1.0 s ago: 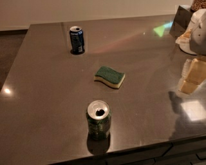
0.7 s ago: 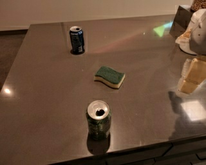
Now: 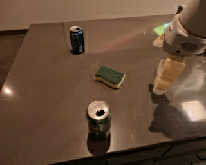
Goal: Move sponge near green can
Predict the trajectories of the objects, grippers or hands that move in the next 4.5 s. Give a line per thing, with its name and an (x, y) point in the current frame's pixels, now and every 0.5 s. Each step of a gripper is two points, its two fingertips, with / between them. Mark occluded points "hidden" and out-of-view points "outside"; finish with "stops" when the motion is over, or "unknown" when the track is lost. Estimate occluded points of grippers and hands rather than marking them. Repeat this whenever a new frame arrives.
green and yellow sponge: (110, 77) (110, 77) (110, 77) (110, 77) (110, 77) (109, 79) (113, 79) (117, 80) (119, 87) (117, 94)
robot gripper: (158, 92)/(155, 44) (141, 91)/(139, 48) (126, 89)/(126, 52) (116, 93)/(119, 58) (111, 96)/(115, 62) (110, 89)/(112, 70) (116, 87)/(116, 71) (121, 89)/(120, 71) (124, 96)/(121, 76) (123, 104)/(118, 83)

